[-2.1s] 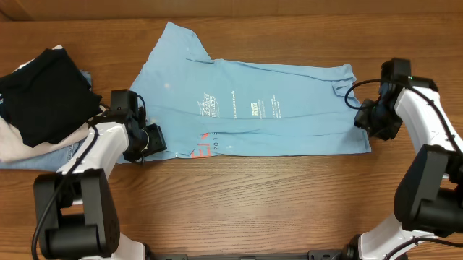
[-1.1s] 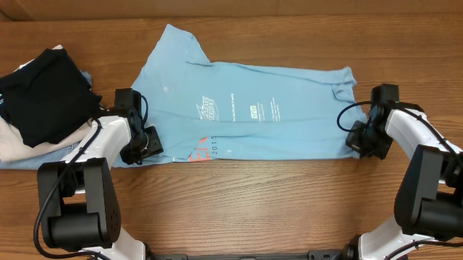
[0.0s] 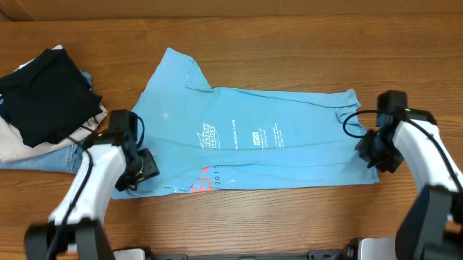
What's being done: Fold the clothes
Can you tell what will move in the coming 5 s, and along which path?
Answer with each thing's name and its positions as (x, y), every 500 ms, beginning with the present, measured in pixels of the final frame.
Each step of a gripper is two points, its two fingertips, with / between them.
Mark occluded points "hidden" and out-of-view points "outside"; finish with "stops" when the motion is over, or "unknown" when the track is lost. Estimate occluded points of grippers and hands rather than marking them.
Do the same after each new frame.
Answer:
robot's left gripper: (130, 182)/(150, 173) (124, 115)/(148, 106) (139, 85)/(163, 80) (145, 83)/(166, 80) (157, 90)/(159, 90) (161, 92)/(162, 92) stops
robot's right gripper: (369, 159)/(377, 164) (370, 148)/(379, 154) (367, 147)/(379, 155) (366, 147)/(380, 156) (367, 136)/(377, 143) (357, 100)/(370, 106) (351, 102)/(364, 106) (353, 103)/(365, 104) (350, 107)/(362, 107) (350, 109)/(362, 107) (356, 110)/(370, 107)

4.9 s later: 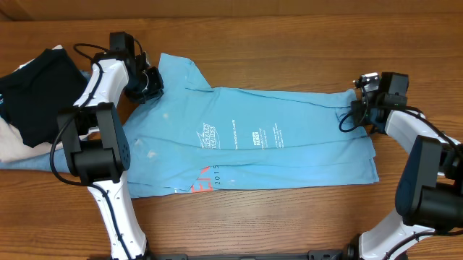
light blue t-shirt: (234, 136) (234, 136) (234, 136) (234, 137) (234, 137) (234, 137) (238, 144) (242, 152) (243, 156) (245, 159) (245, 162)
robot's left gripper: (161, 93)/(163, 92) (161, 93)/(163, 92) (161, 93)/(163, 93) (161, 94)/(163, 93) (161, 94)/(163, 93) (157, 97)/(157, 97) (137, 83)/(137, 83) (134, 116)/(134, 116) (133, 138)/(133, 138) (137, 160)/(138, 160) (134, 160)/(135, 160)
robot's right gripper: (354, 111)/(368, 108) (354, 108)/(367, 106) (352, 106)/(363, 104) (353, 104)/(363, 102) (352, 102)/(352, 102) (367, 93)/(367, 93) (371, 98)/(371, 98) (365, 133)/(365, 133) (376, 152)/(376, 152) (379, 155)/(379, 155) (376, 152)/(377, 152)

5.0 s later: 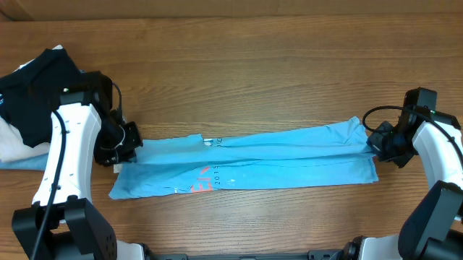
robot's left gripper: (134, 160)/(135, 160) (140, 182)/(141, 182) (129, 186)/(137, 182) (154, 155)/(164, 150) (191, 151)/(206, 143) (195, 161)/(210, 152) (196, 154)/(209, 145) (196, 155)/(205, 148) (200, 153)/(200, 153) (196, 162)/(196, 162) (207, 170)/(207, 170)
robot's right gripper: (376, 152)/(377, 152) (376, 152)/(377, 152) (374, 148)/(380, 152) (373, 146)/(381, 154) stops

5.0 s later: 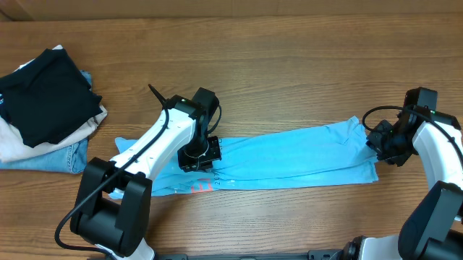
light blue t-shirt: (245, 162) (245, 162) (245, 162) (244, 161) (242, 160) (236, 152) (236, 151) (219, 151) (210, 152) (206, 152) (203, 152)
robot's left gripper: (207, 170)/(207, 170) (200, 172)/(213, 169) (171, 167)/(190, 162) (157, 178)/(177, 173) (154, 169)/(173, 162) (145, 159)/(164, 152) (151, 158)/(170, 150) (157, 159)/(176, 150) (162, 159)/(181, 151) stops
robot's right gripper: (369, 146)/(378, 154) (369, 146)/(378, 154) (366, 143)/(382, 154) (357, 147)/(375, 157) (347, 148)/(357, 154) (349, 149)/(349, 150) (351, 144)/(352, 144) (306, 138)/(307, 138) (269, 146)/(270, 146) (252, 145)/(253, 145) (234, 148)/(248, 142)

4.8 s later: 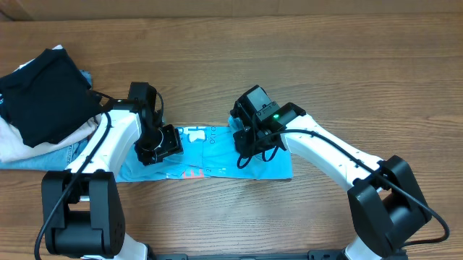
robot's right gripper: (236, 150)/(246, 146) (248, 141)/(263, 135) (244, 143)/(258, 136) (237, 153)/(247, 147) (237, 154)/(237, 154) (237, 164)/(237, 164) (236, 150)/(242, 143) (237, 138)/(244, 131) (235, 139)/(241, 133) (236, 146)/(239, 143) (241, 147)/(241, 146)

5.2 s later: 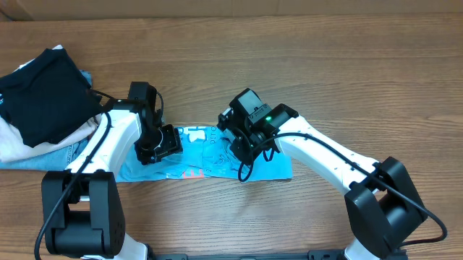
robot's left gripper: (161, 159)/(181, 152) (161, 159)/(181, 152) (161, 160)/(181, 152) (161, 160)/(181, 152) (161, 161)/(181, 153) (161, 162)/(181, 154) (152, 163)/(173, 156) (114, 166)/(138, 155) (111, 158)/(134, 148) (125, 153)/(130, 151) (120, 157)/(131, 152)
robot's right gripper: (239, 152)/(239, 151) (230, 157)/(233, 151) (241, 157)/(247, 149) (245, 166)/(251, 159) (234, 156)/(239, 150) (231, 156)/(238, 147) (237, 133)/(251, 120) (265, 119)/(285, 112) stops

